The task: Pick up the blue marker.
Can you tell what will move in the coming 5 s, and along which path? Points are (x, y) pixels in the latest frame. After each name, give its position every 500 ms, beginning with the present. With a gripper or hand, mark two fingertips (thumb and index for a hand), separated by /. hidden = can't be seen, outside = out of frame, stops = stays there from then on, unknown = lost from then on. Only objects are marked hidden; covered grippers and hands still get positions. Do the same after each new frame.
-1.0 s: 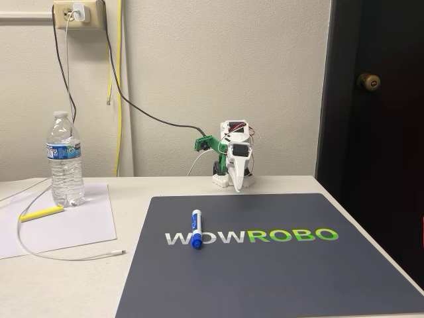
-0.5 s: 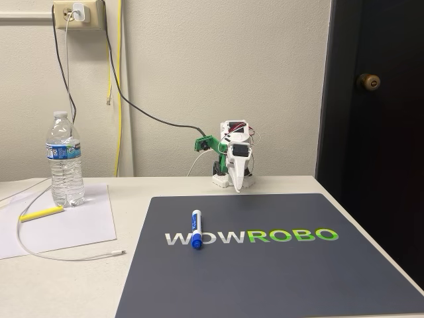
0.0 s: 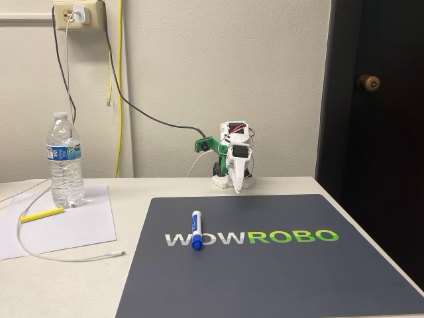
white robot gripper: (237, 192)/(238, 193) (237, 191)/(238, 192) (237, 191)/(238, 192) (237, 189)/(238, 190) (231, 180)/(232, 181) (204, 170)/(206, 170) (165, 182)/(170, 181) (173, 209)/(187, 211) (185, 220)/(205, 222) (185, 229)/(205, 231) (187, 232)/(201, 235)

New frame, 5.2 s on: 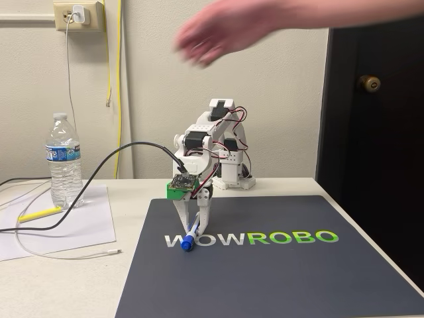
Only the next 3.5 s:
blue marker: (193, 232) (195, 222) (197, 216) (206, 197) (218, 174) (234, 127) (242, 97) (257, 85)
white robot gripper: (188, 233)/(199, 235) (190, 232)/(199, 233) (192, 231)/(199, 231) (200, 212)/(206, 212) (210, 188)/(214, 188) (224, 138)/(226, 138) (230, 104)/(232, 101) (248, 91)/(250, 85)
human hand: (178, 46)/(175, 51) (84, 103)/(96, 116) (56, 75)/(69, 90) outside outside outside outside outside

